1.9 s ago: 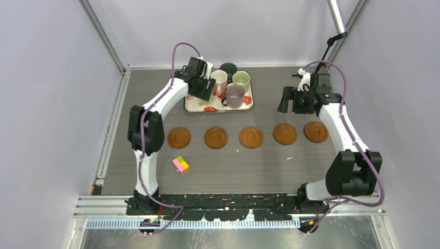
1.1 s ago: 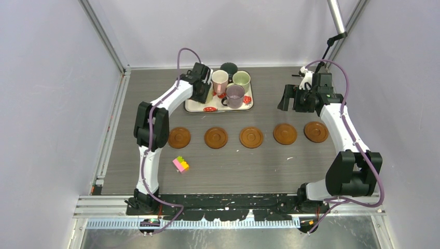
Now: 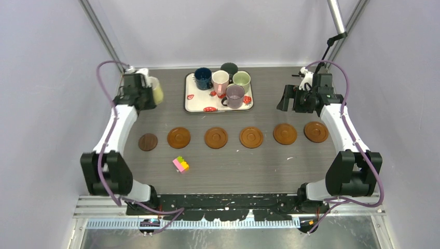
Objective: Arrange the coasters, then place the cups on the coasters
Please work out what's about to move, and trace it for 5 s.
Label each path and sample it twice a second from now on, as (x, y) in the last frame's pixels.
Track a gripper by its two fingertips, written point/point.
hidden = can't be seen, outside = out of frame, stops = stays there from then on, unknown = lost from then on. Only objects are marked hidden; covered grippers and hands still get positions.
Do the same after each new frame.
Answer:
pale yellow mug: (153, 91) (143, 122) (143, 128) (144, 134) stops
robot's left gripper: (152, 104)/(155, 103) (140, 135)/(143, 134) (141, 143)/(144, 143) (140, 147)/(143, 147) (139, 146)/(143, 146) (135, 145)/(144, 145) (128, 143)/(146, 144) (125, 123)/(145, 124) (132, 114)/(152, 113) (182, 95)/(198, 103) (216, 100)/(225, 107)
robot's right gripper: (278, 107)/(295, 109) (277, 108)/(293, 110) (277, 109)/(293, 111) (277, 109)/(293, 111) (277, 109)/(293, 111) (277, 109)/(293, 111) (277, 109)/(293, 111) (276, 109)/(292, 111) (249, 97)/(265, 98) (246, 94)/(263, 96) (269, 99)/(286, 103)

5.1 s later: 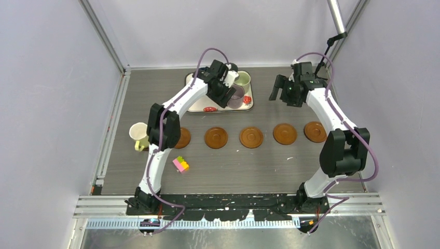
purple mug: (234, 96) (235, 96) (235, 96) (228, 93) (208, 95) (180, 118) (177, 125) (177, 130) stops
robot's left gripper: (217, 100)/(225, 107) (225, 102)/(231, 107) (229, 103)/(231, 104) (222, 104)/(224, 105) (200, 100)/(203, 101) (176, 128)/(179, 128) (171, 138)/(174, 138) (174, 141)/(177, 141) (174, 142)/(177, 142) (170, 144)/(180, 145) (162, 138)/(183, 140)
robot's right gripper: (270, 99)/(287, 104) (275, 101)/(291, 108) (277, 100)/(292, 107) (277, 100)/(292, 107) (277, 104)/(292, 110) (277, 107)/(293, 113) stops

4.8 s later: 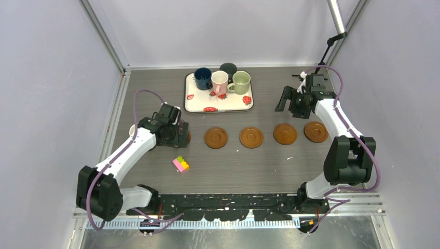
robot's left gripper: (164, 144)/(184, 145) (157, 119)/(178, 121) (155, 119)/(175, 119) (154, 117)/(173, 116) stops
robot's right gripper: (276, 110)/(292, 115) (268, 100)/(285, 103) (253, 91)/(271, 91) (237, 81)/(254, 84) (233, 79)/(250, 84) (232, 82)/(248, 88) (233, 84)/(248, 88) (234, 85)/(250, 88) (231, 88)/(247, 91) (235, 89)/(247, 92) (240, 94)/(248, 95)

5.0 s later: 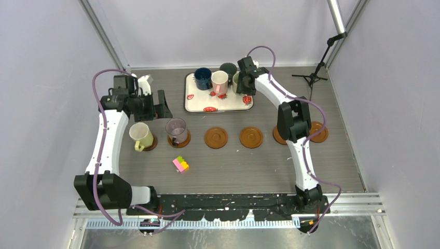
light green mug: (241, 83) (242, 84) (242, 88) (229, 94) (219, 117) (214, 128) (215, 131) (215, 132) (215, 132) hidden (215, 132)
robot's left gripper: (153, 118)/(171, 115) (153, 118)/(171, 115) (152, 118)/(171, 115) (146, 115)/(166, 112) (142, 115)/(163, 111) (141, 115)/(162, 111) stops
robot's right gripper: (240, 94)/(247, 95) (241, 92)/(244, 93) (243, 95)/(245, 95) (228, 107)/(231, 107) (222, 127)/(225, 126) (214, 134)/(218, 134) (216, 139)/(219, 139) (215, 140)/(218, 140) (210, 144)/(219, 145) (207, 146)/(216, 147) (206, 142)/(224, 141)

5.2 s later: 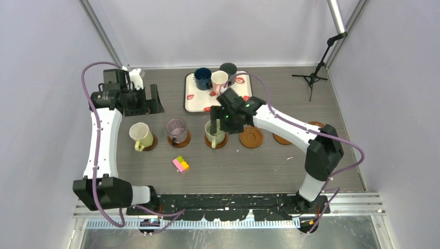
pink mug: (219, 82) (219, 82) (219, 82) (220, 82) (221, 82) (223, 84) (227, 90) (248, 90) (287, 89) (320, 116) (323, 123)
robot's left gripper: (143, 112)/(163, 110) (147, 109)/(166, 106) (149, 111)/(168, 108) (151, 112)/(169, 108) (151, 112)/(169, 107) (151, 112)/(169, 108) (151, 112)/(170, 108) (151, 112)/(169, 108) (152, 113)/(170, 109) (155, 114)/(172, 110) (155, 114)/(172, 111)
robot's right gripper: (212, 132)/(229, 132) (235, 87)/(254, 87) (223, 88)/(238, 91) (211, 87)/(226, 89) (219, 92)/(226, 92) (222, 91)/(225, 91) (227, 97)/(230, 97) (238, 100)/(241, 99) (286, 98)/(290, 98) (326, 129)/(330, 130) (322, 134)/(325, 134)

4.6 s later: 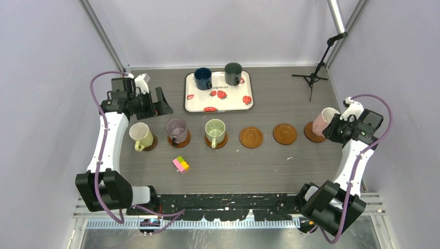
robot's right gripper: (324, 131)/(327, 132) (321, 134)/(325, 135) (322, 133)/(325, 134) (321, 133)/(324, 134) (319, 133)/(322, 133) (318, 134)/(322, 135) (314, 135)/(327, 136) (317, 134)/(331, 134) (318, 136)/(332, 136) (319, 109)/(337, 107) (267, 78)/(281, 76)

